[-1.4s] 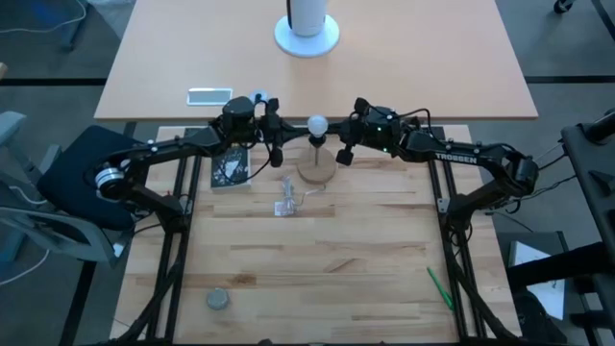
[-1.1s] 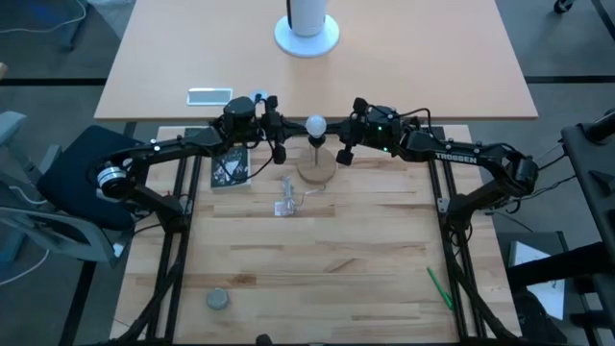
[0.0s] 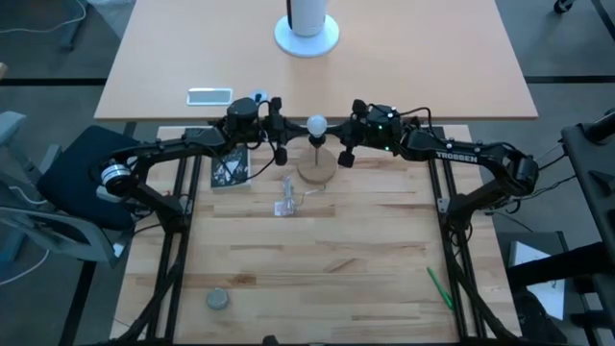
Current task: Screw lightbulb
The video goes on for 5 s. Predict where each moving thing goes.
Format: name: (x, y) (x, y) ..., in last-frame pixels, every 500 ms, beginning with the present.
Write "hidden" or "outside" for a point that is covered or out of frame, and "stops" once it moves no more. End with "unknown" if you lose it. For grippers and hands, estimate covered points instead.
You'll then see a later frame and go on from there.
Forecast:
bundled power cord with tag: (286, 199) (286, 199) (286, 199) (286, 199) (286, 199) (286, 199) (285, 199) (285, 199) (284, 198) (272, 194) (263, 190)

